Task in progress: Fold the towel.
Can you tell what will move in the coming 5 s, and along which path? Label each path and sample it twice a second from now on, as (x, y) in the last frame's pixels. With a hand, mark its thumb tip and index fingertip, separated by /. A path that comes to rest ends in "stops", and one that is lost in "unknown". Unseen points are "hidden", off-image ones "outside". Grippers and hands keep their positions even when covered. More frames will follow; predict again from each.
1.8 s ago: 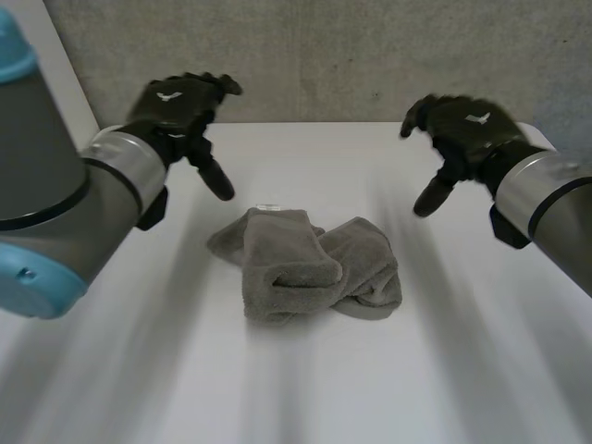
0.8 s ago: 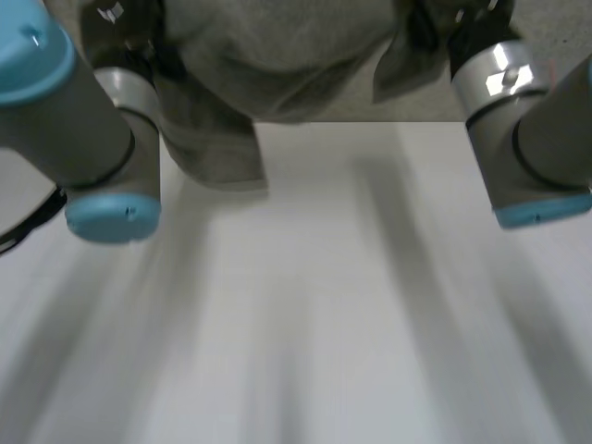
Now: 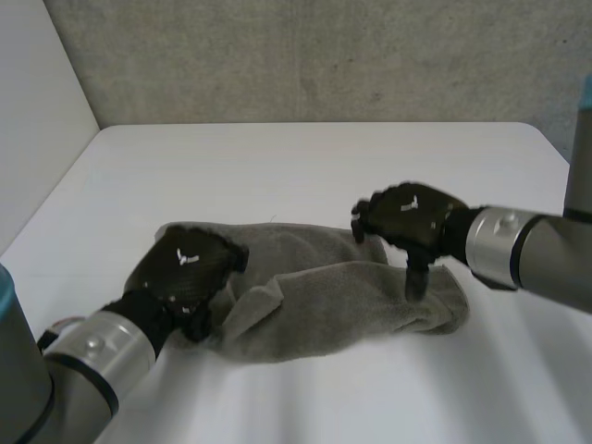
gray towel: (305, 290) (305, 290) (301, 292) (299, 293) (298, 294) (300, 255) (302, 215) (296, 109) (280, 175) (298, 229) (309, 241)
left robot hand: (198, 336)/(241, 267) (198, 310)/(228, 253) (184, 300)/(214, 265) (186, 299)/(216, 262) (189, 299)/(219, 259) (165, 229)/(186, 197) (141, 159)/(152, 134) outside (132, 166)/(138, 152) (127, 245)/(130, 228) (119, 247)/(123, 231)
right robot hand: (414, 298)/(358, 240) (400, 300)/(365, 253) (398, 287)/(375, 260) (397, 291)/(373, 263) (396, 296)/(372, 265) (414, 220)/(393, 194) (432, 144)/(415, 122) outside (419, 199)/(393, 178) (443, 320)/(400, 264) (464, 285)/(436, 232)

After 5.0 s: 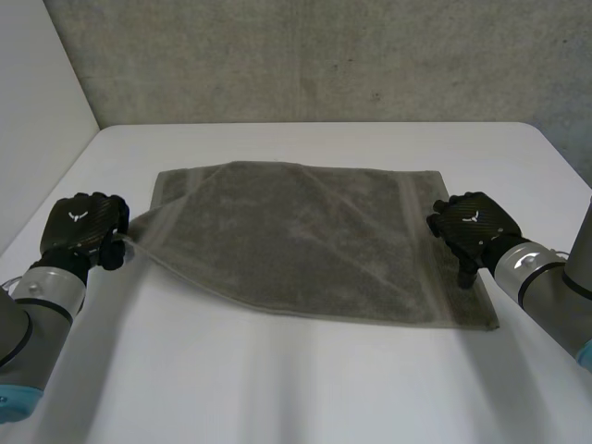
right robot hand: (464, 285)/(436, 232) (476, 312)/(444, 257) (482, 328)/(449, 272) (480, 329)/(448, 274) (480, 329)/(447, 273) (481, 315)/(455, 266) (480, 315)/(456, 270) (476, 337)/(441, 277) (476, 326)/(444, 265) (479, 317)/(450, 258) (481, 309)/(454, 256)

